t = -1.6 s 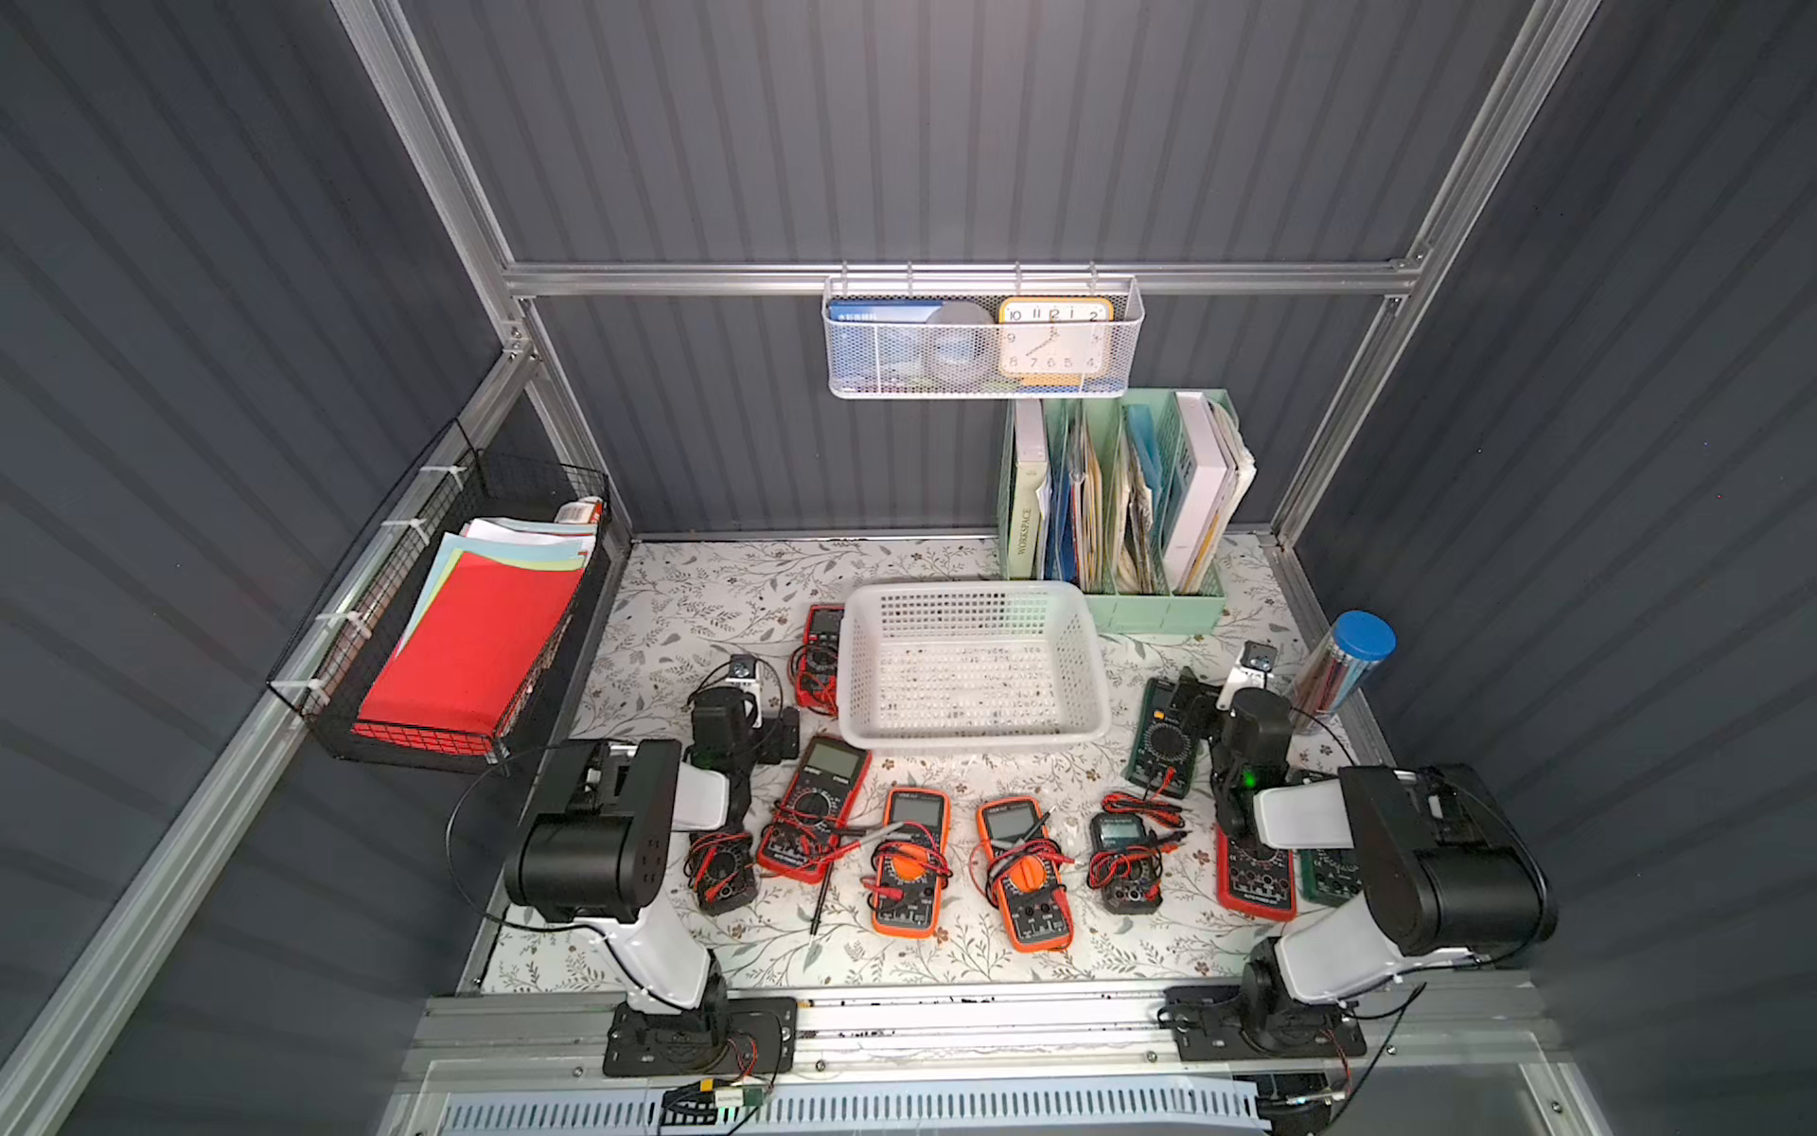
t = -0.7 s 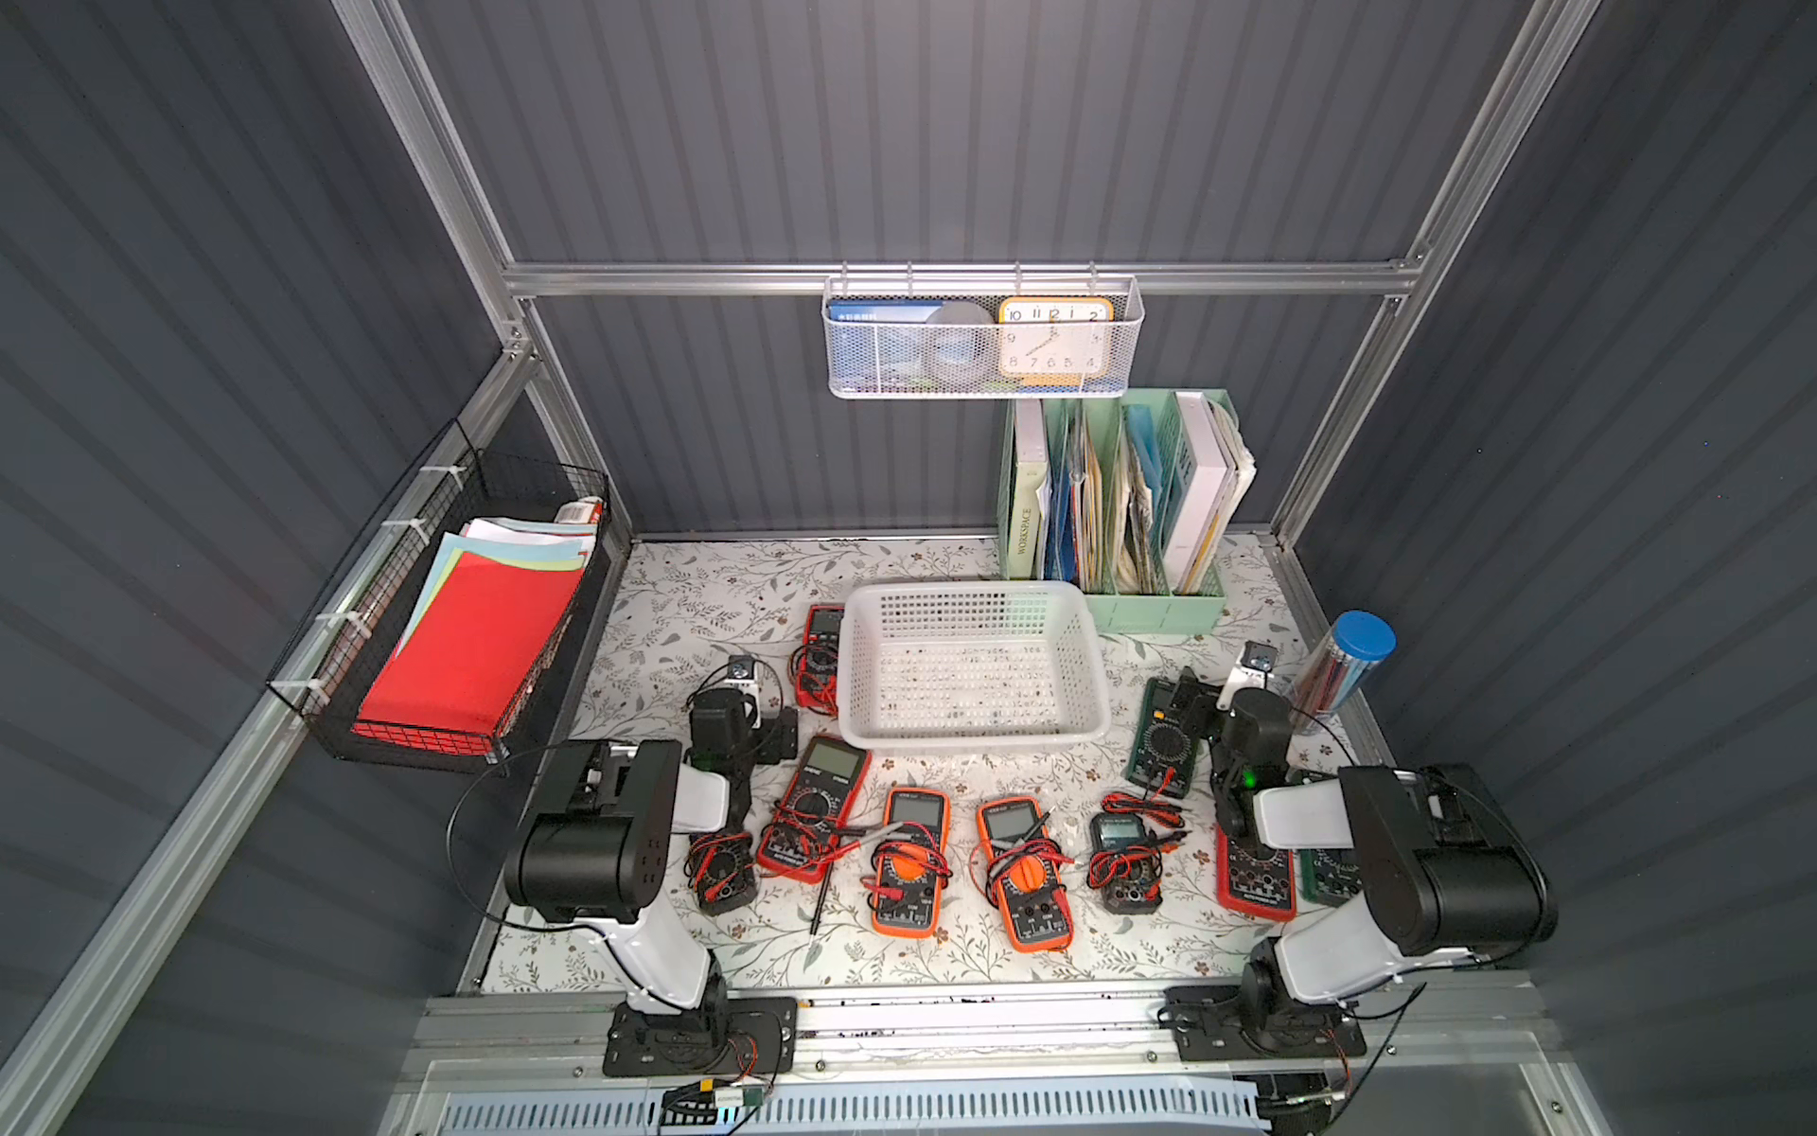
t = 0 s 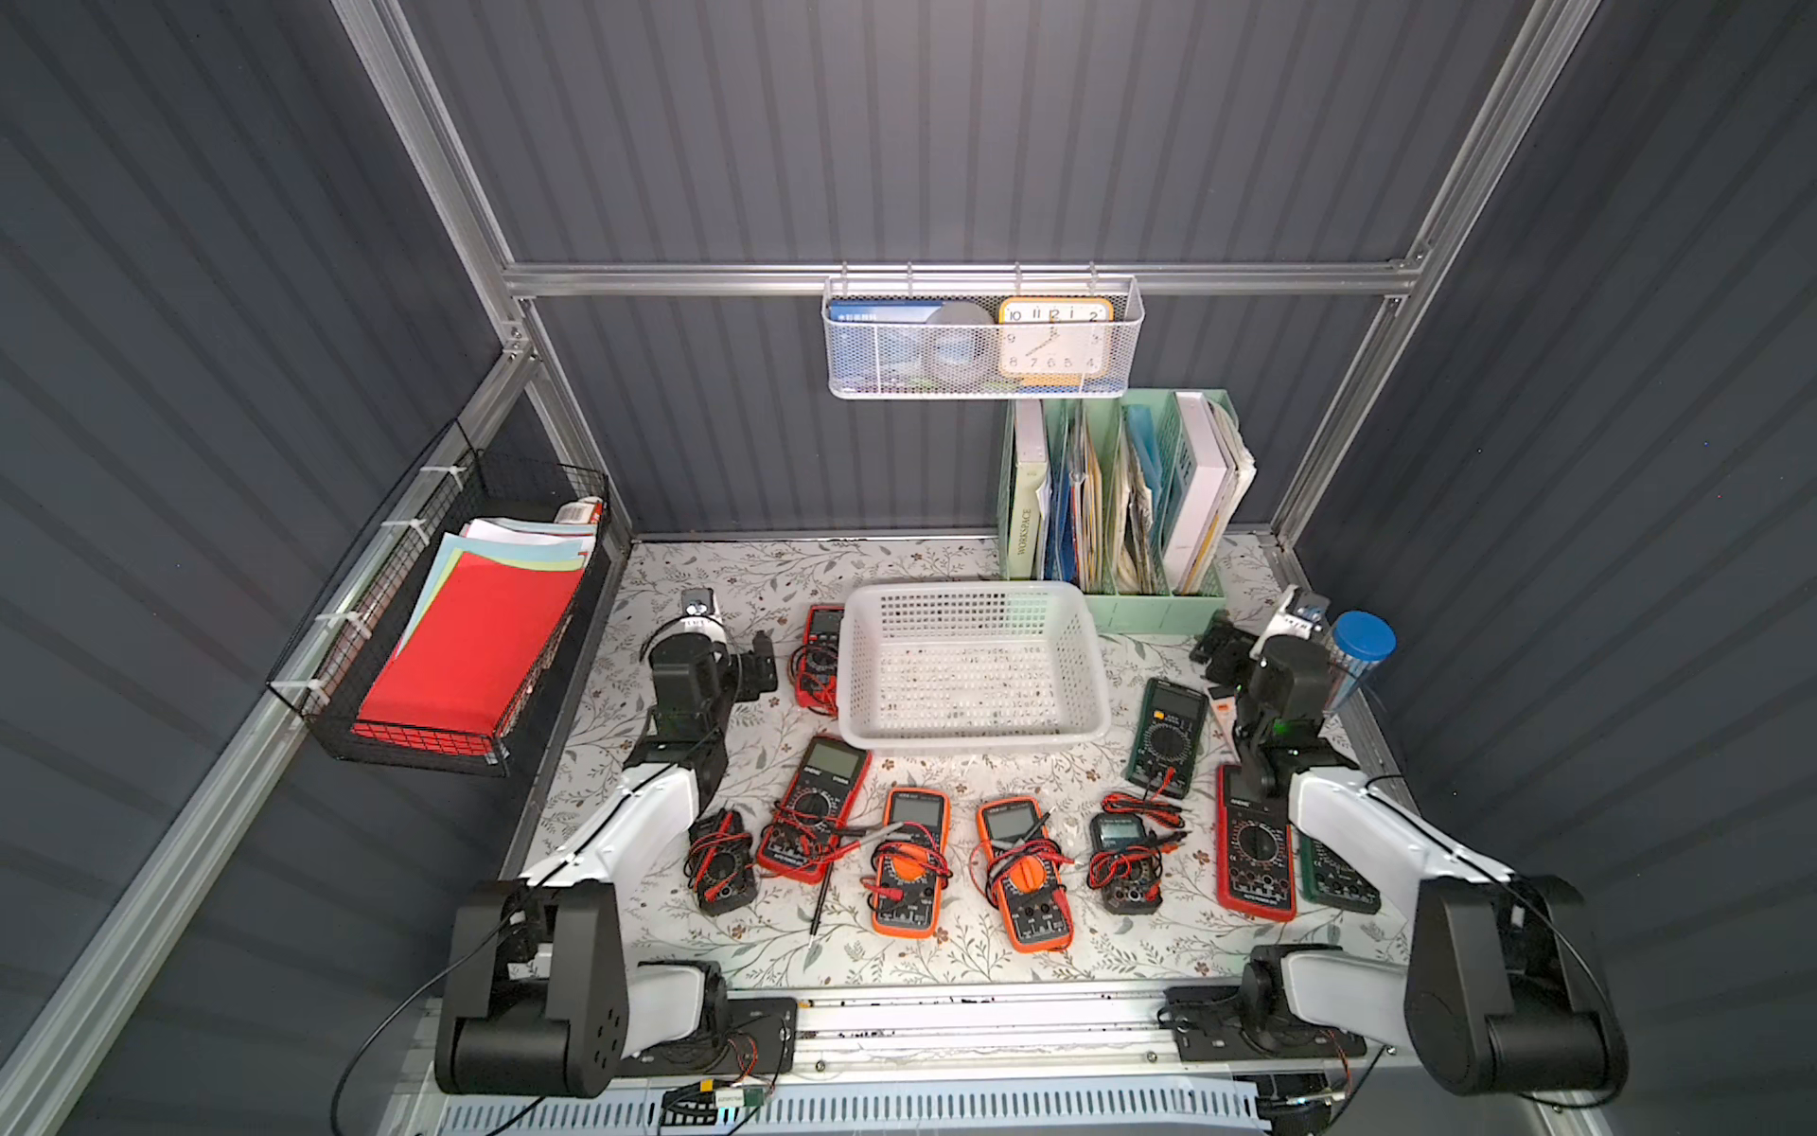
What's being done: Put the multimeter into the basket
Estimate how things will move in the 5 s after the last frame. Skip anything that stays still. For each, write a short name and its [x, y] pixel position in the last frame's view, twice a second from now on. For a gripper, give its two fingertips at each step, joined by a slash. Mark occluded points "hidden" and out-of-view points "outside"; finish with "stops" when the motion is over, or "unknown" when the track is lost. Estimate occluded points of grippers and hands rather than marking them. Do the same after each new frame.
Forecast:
orange multimeter: [1022, 872] [1022, 872] [1022, 872] [1022, 872] [1022, 872] [1022, 872] [1022, 872] [1047, 858] [1060, 737] [1001, 666] [944, 655]
robot's left gripper: [692, 642]/[763, 638] [720, 614]/[788, 596] [767, 696]/[834, 670] [805, 739]/[867, 712] [812, 740]/[873, 713] [814, 742]/[875, 716] [817, 743]/[878, 717] [846, 738]/[907, 715] [863, 720]/[928, 702] [820, 670]/[889, 646] [772, 667]/[837, 634]
robot's right gripper: [1213, 619]/[1283, 642] [1211, 621]/[1259, 660] [1060, 787]/[1123, 791] [1001, 866]/[1076, 850] [997, 887]/[1069, 869] [998, 901]/[1070, 883] [996, 906]/[1057, 890] [1013, 890]/[1075, 876] [1021, 784]/[1086, 779] [975, 687]/[1037, 684] [905, 668]/[962, 669]

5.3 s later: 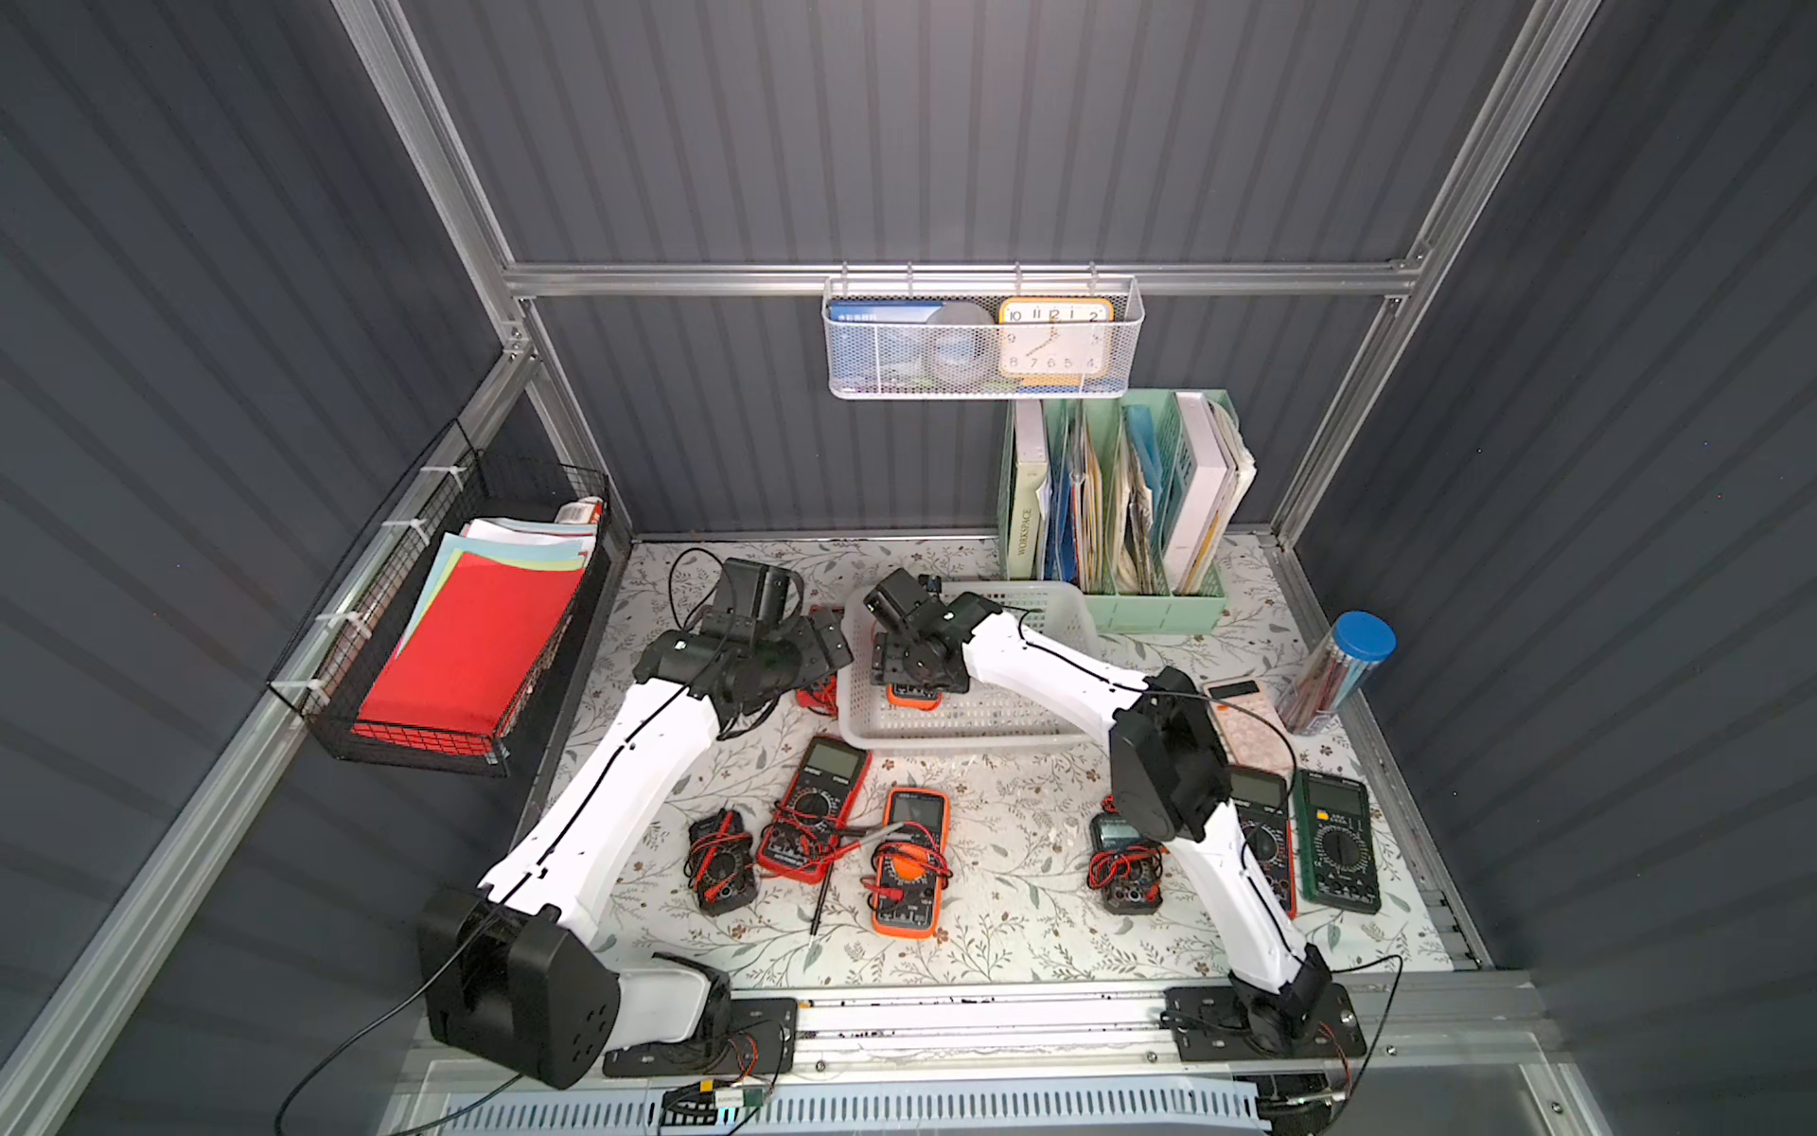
orange multimeter: [908, 861] [908, 861] [908, 861] [908, 861] [908, 861] [908, 861] [908, 861] [927, 859] [973, 821] [997, 706] [994, 653]
robot's left gripper: [778, 675]/[842, 641] [786, 684]/[849, 652] [788, 686]/[851, 653] [772, 725]/[837, 693] [776, 765]/[841, 733] [776, 767]/[841, 735] [779, 767]/[844, 735] [787, 766]/[851, 735] [834, 737]/[900, 715] [830, 708]/[896, 686] [834, 678]/[901, 658]
robot's right gripper: [885, 668]/[939, 671] [873, 683]/[934, 687] [875, 621]/[941, 628] [905, 723]/[979, 719] [878, 838]/[953, 830] [869, 851]/[944, 849] [876, 860]/[944, 860] [899, 865]/[963, 865] [943, 827]/[1012, 827] [984, 688]/[1051, 694] [968, 639]/[1027, 643]

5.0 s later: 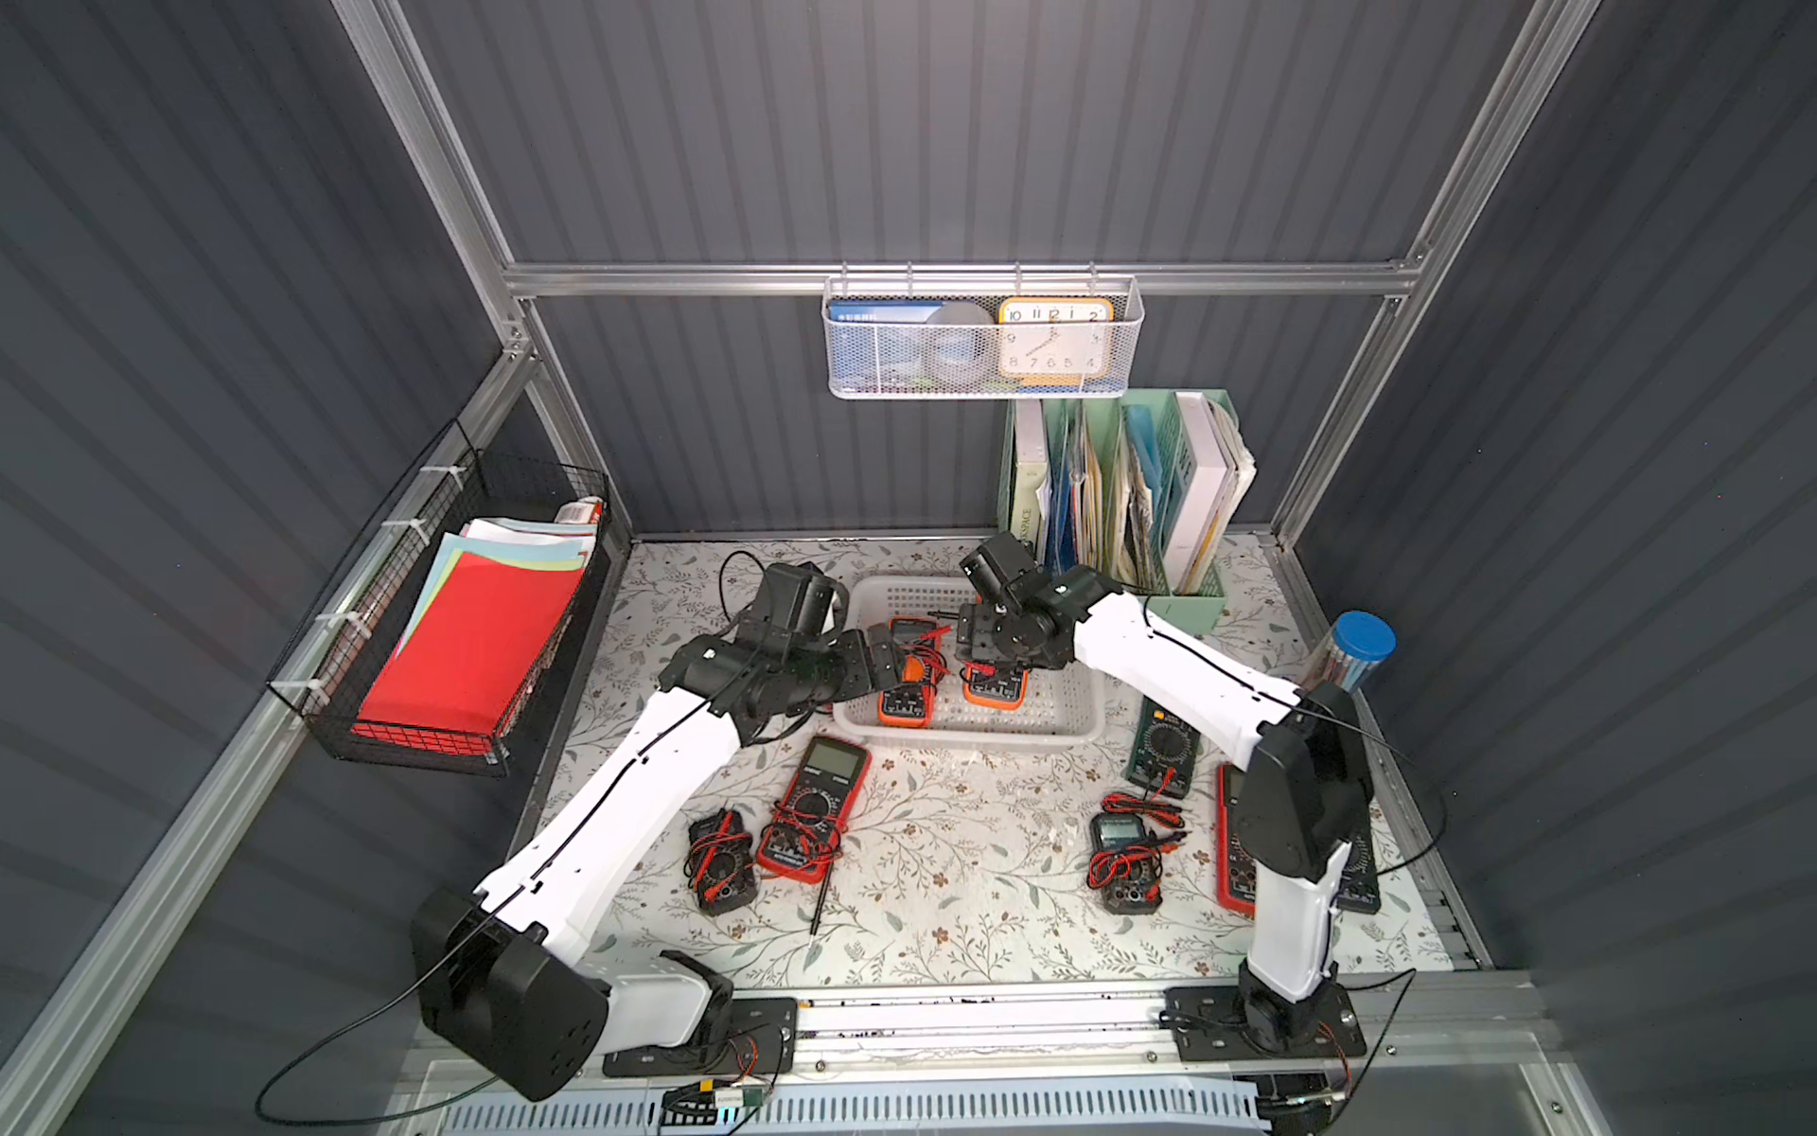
robot's left gripper: [834, 678]/[901, 658] [832, 677]/[899, 657] [832, 678]/[900, 657] [832, 678]/[900, 658] [825, 703]/[893, 683] [888, 707]/[956, 696] [971, 680]/[1036, 674] stops
robot's right gripper: [968, 639]/[1027, 643] [954, 674]/[1008, 674] [943, 669]/[1003, 669] [947, 613]/[1012, 618] [972, 642]/[1041, 650] [1092, 674]/[1163, 696] [1158, 697]/[1226, 732] [1140, 723]/[1208, 754] [1137, 739]/[1204, 765] [1127, 742]/[1191, 768] [1131, 734]/[1187, 758]

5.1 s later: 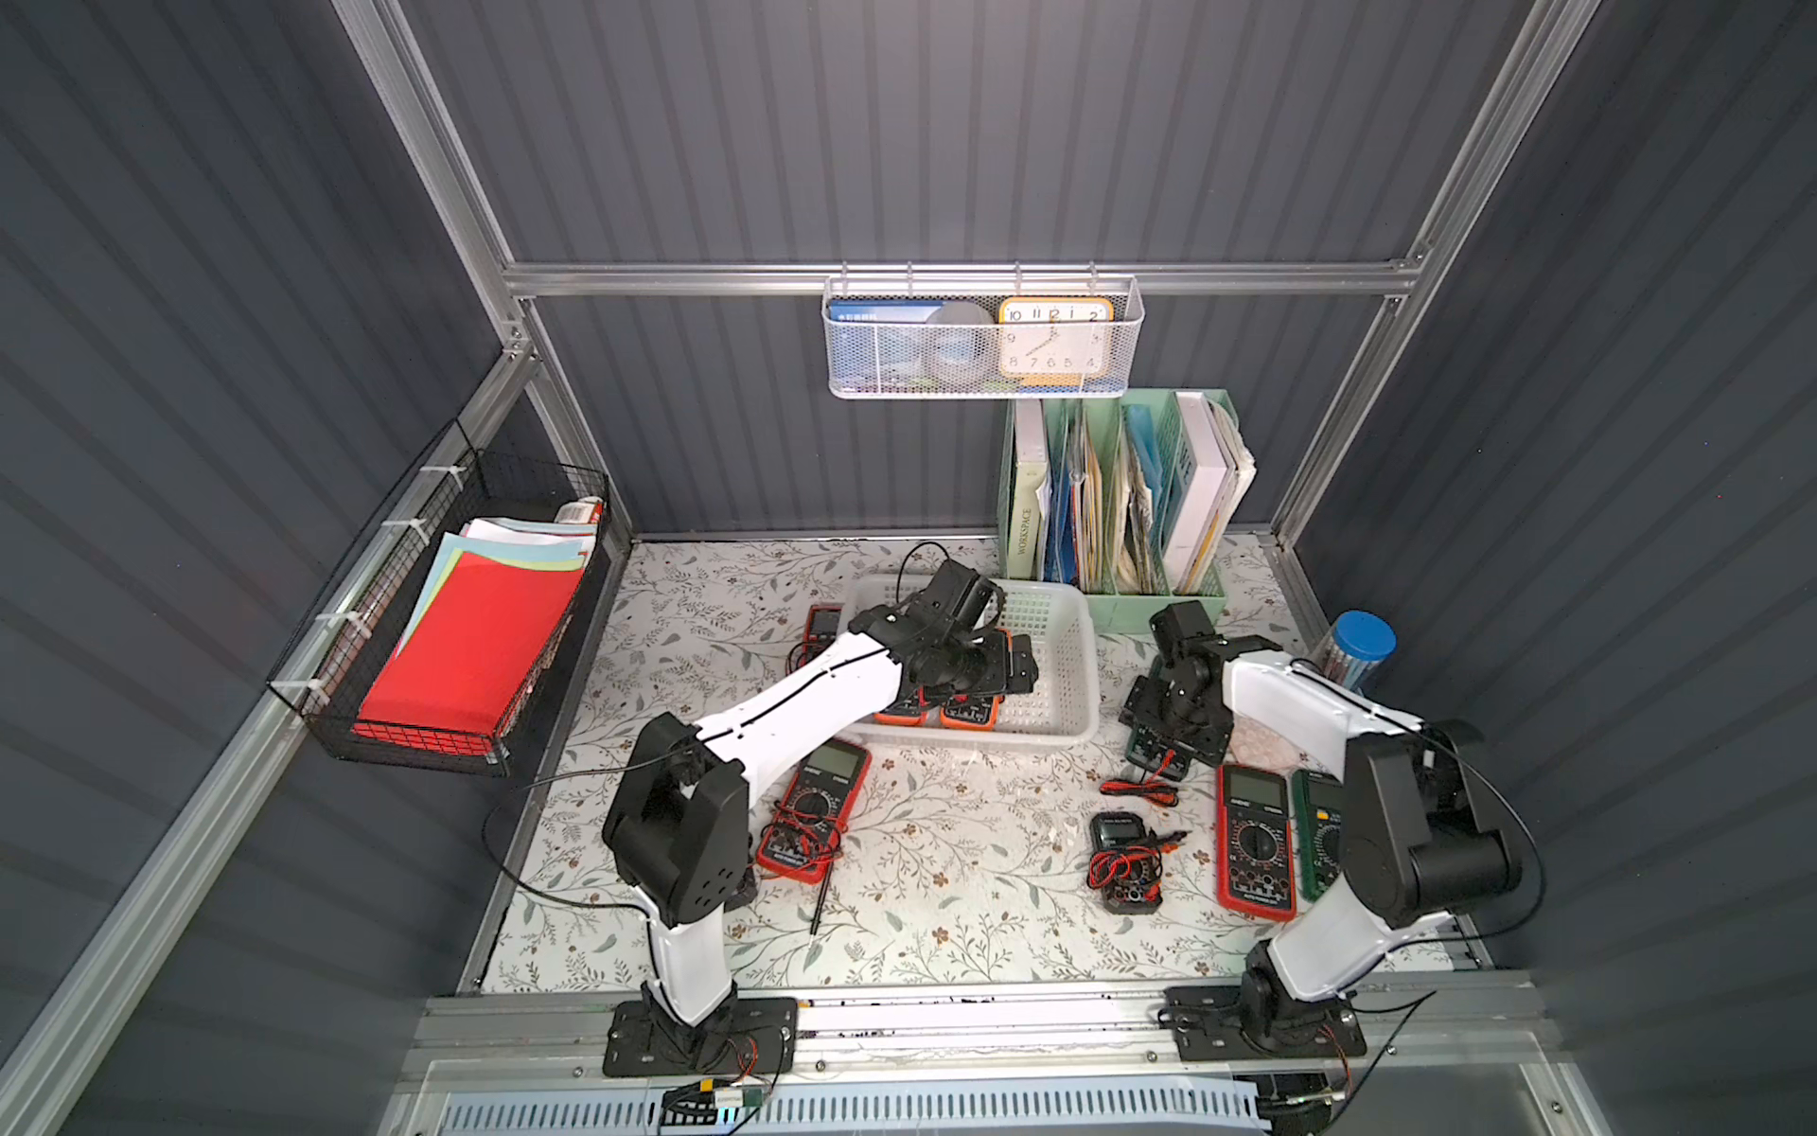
dark green multimeter: [1167, 721] [1183, 647] [1078, 592] [1045, 616] [1031, 649] [1033, 668] stops
robot's left gripper: [972, 680]/[1037, 674] [938, 654]/[1003, 643] [884, 639]/[948, 619] [883, 643]/[948, 624] [884, 644]/[949, 625] [884, 645]/[948, 627] [885, 646]/[950, 627] [886, 646]/[950, 627] [885, 645]/[950, 627] [907, 694]/[973, 683] [883, 722]/[953, 714]
robot's right gripper: [1133, 725]/[1189, 750] [1149, 654]/[1206, 685] [1042, 599]/[1100, 618] [1015, 632]/[1070, 647] [1004, 651]/[1058, 664] [1001, 660]/[1064, 674] [991, 619]/[1054, 638] [961, 646]/[1018, 663] [961, 614]/[1020, 632] [1021, 647]/[1087, 665] [1052, 709]/[1120, 729]

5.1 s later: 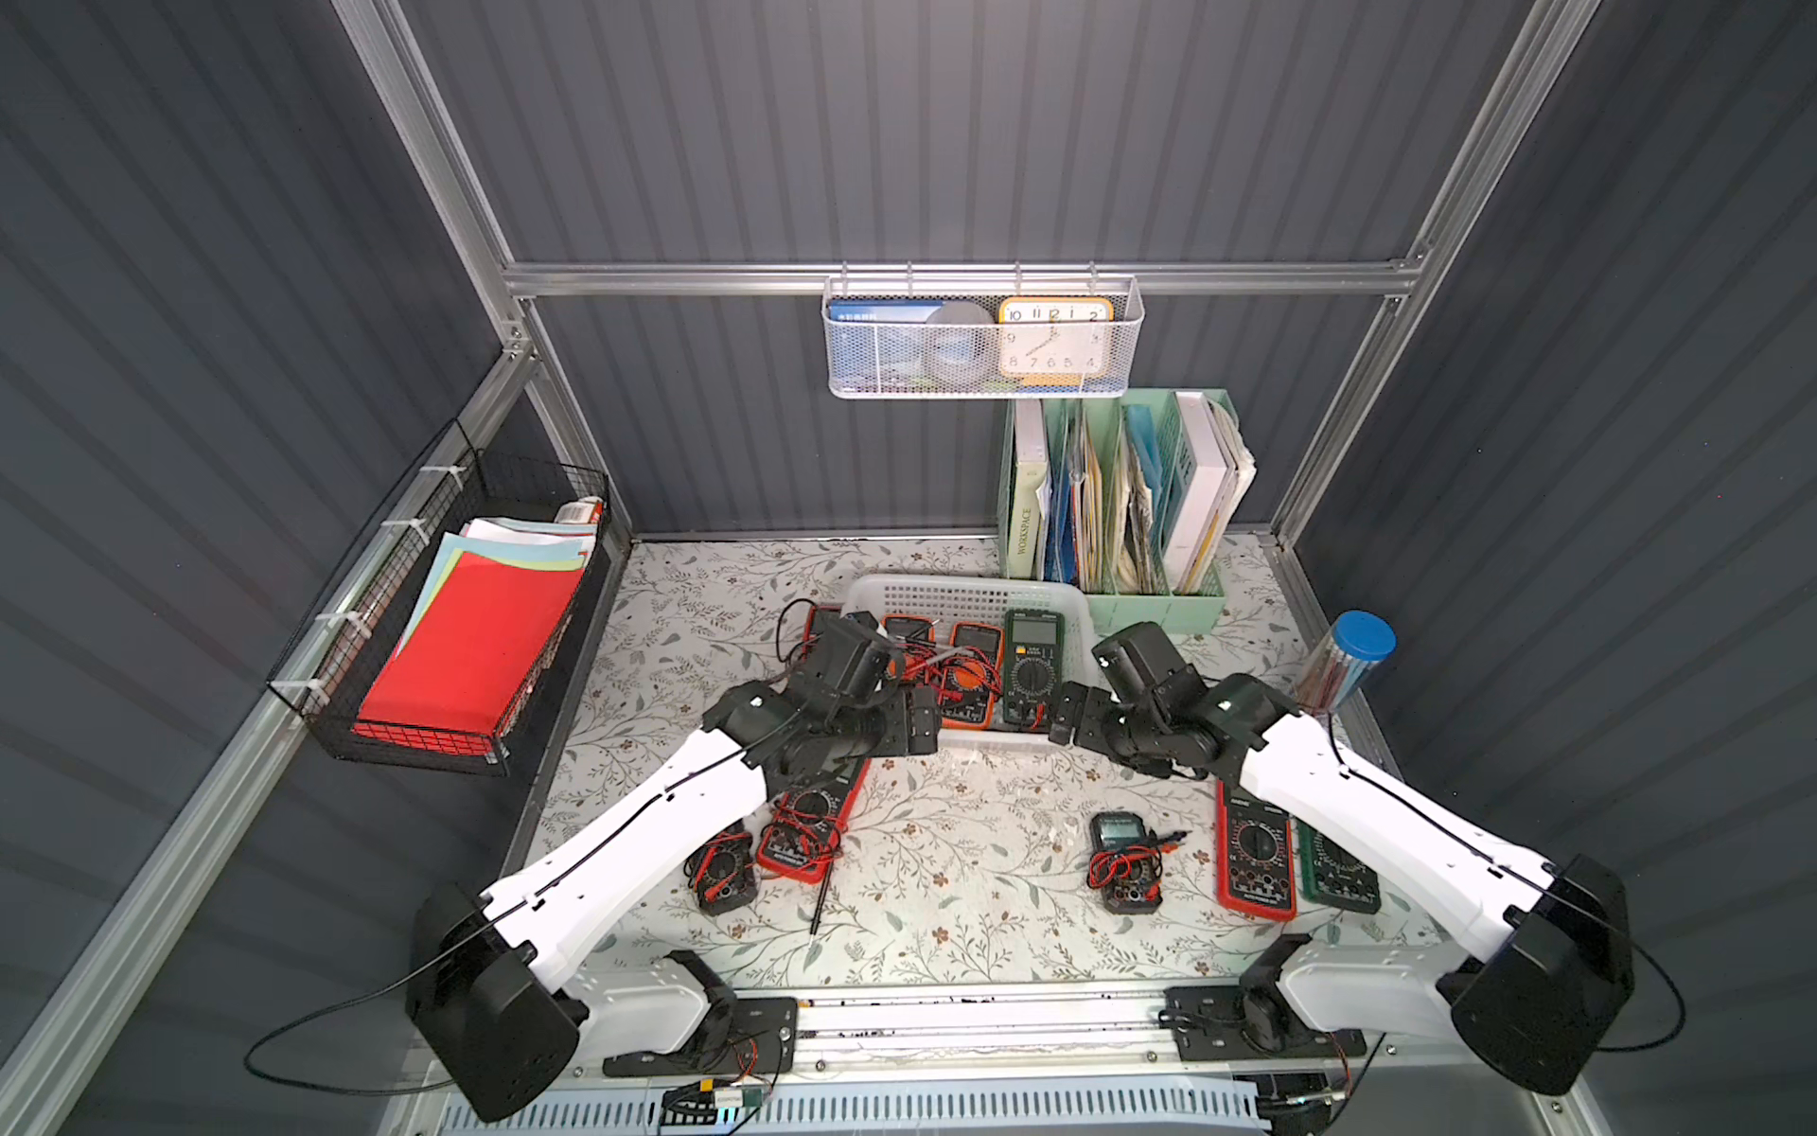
robot's left gripper: [867, 723]/[939, 718] [808, 780]/[881, 791] [781, 793]/[853, 799] [802, 794]/[871, 799] [806, 770]/[876, 773] [795, 765]/[865, 771] [781, 775]/[850, 781] [776, 797]/[844, 790] [800, 821]/[866, 812] [802, 803]/[872, 804] [809, 810]/[878, 818]
robot's right gripper: [1049, 719]/[1117, 739] [1003, 733]/[1068, 751] [991, 728]/[1054, 747] [997, 724]/[1060, 744] [1048, 699]/[1113, 723] [1027, 737]/[1093, 756] [942, 765]/[1002, 784] [921, 747]/[978, 767] [925, 738]/[983, 757] stops

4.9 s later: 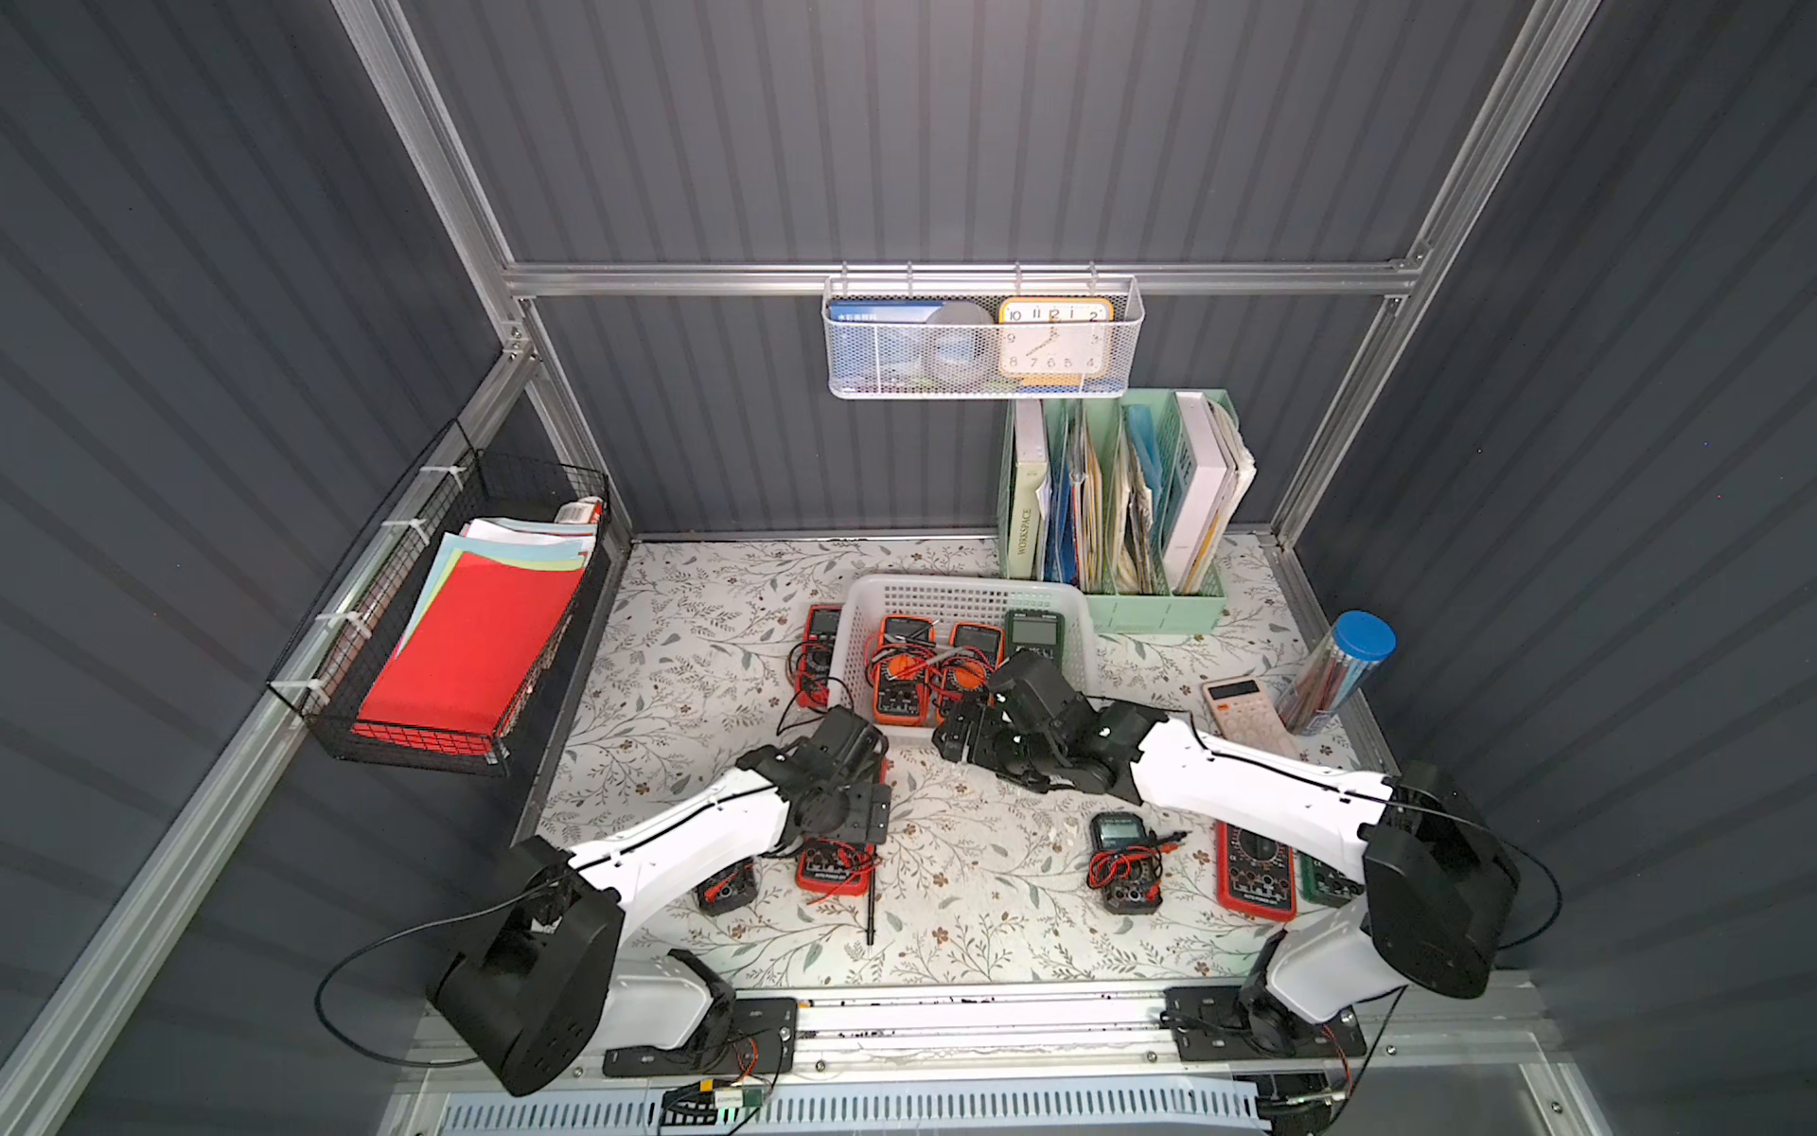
large red multimeter: [840, 821] [840, 821] [826, 835] [855, 763] [942, 645] [1007, 636] [1034, 657] [1042, 665] stops
robot's left gripper: [808, 808]/[877, 816] [813, 812]/[878, 818] [797, 821]/[865, 821] [804, 745]/[876, 744] [910, 622]/[977, 627] [1005, 633]/[1065, 642] [1014, 645]/[1074, 655] [1015, 652]/[1079, 660] [1026, 654]/[1091, 661] stops
robot's right gripper: [935, 738]/[995, 757] [938, 738]/[997, 757] [945, 736]/[1005, 755] [1010, 640]/[1065, 670] [1076, 654]/[1130, 692] [1140, 673]/[1190, 720] [1139, 680]/[1189, 727] [1133, 682]/[1182, 729] [1132, 682]/[1181, 729] [1106, 685]/[1150, 724] [1081, 703]/[1107, 730]

